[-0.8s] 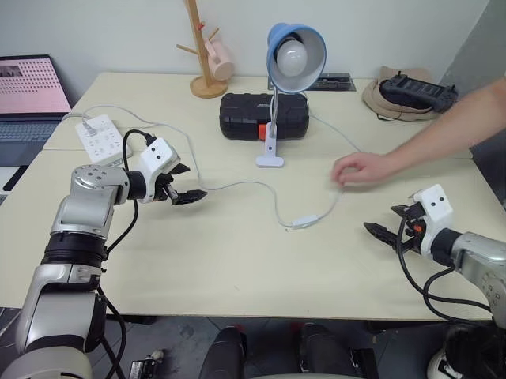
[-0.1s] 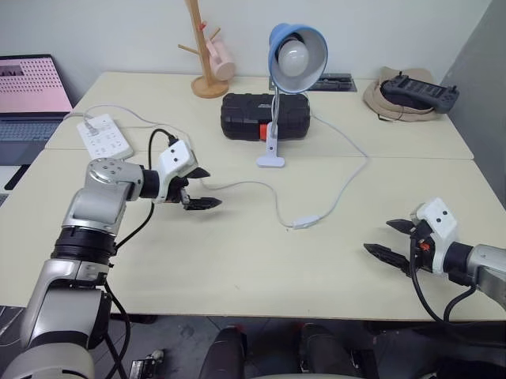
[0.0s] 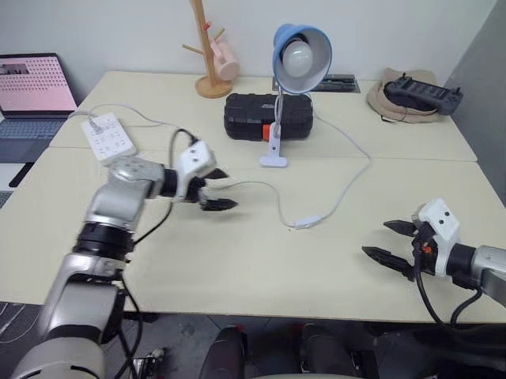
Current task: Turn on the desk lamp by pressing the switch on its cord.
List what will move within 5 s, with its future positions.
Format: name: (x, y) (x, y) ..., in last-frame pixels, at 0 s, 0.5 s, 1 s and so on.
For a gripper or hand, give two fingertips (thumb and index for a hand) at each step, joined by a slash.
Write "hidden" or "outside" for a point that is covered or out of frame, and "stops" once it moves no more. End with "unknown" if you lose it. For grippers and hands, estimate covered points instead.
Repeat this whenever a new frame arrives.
white inline cord switch: (308, 222) (306, 222) (305, 222) (305, 205) (299, 194) (300, 189) (301, 186) (302, 187) stops
left gripper: (238, 204)/(229, 176) (283, 232)/(282, 201) (301, 237)/(301, 216) (300, 216)/(294, 204) (297, 205)/(290, 198) (293, 203)/(289, 200) (294, 201)/(289, 198) (295, 202)/(289, 199) stops
right gripper: (361, 247)/(383, 223) (359, 255)/(382, 231) (359, 258)/(383, 235) (336, 247)/(358, 229) (302, 201)/(312, 199) (278, 184)/(284, 190) (282, 183)/(287, 190) (284, 186)/(289, 192) (290, 192)/(294, 196) (296, 192)/(300, 198) (296, 193)/(301, 198)
human hand: outside outside outside outside (498, 200)/(496, 196) (496, 199)/(492, 193) (495, 196)/(490, 190) stops

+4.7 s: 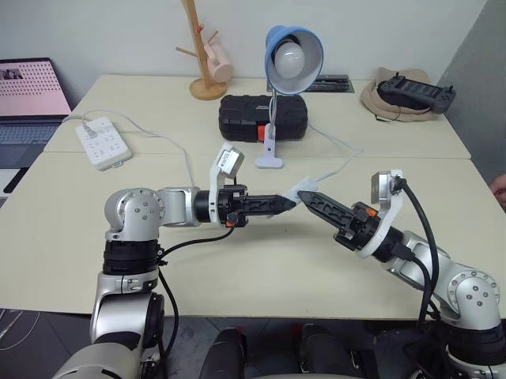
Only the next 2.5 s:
white inline cord switch: (301, 190) (301, 190) (301, 190) (290, 190) (279, 202) (268, 213)
left gripper: (296, 205)/(291, 201) (297, 205)/(291, 202) (297, 206)/(292, 203) (283, 201)/(279, 194) (261, 204)/(256, 188) (238, 207)/(234, 181)
right gripper: (297, 192)/(302, 197) (296, 194)/(300, 198) (295, 195)/(299, 199) (304, 217)/(309, 216) (317, 231)/(328, 217) (330, 245)/(346, 219)

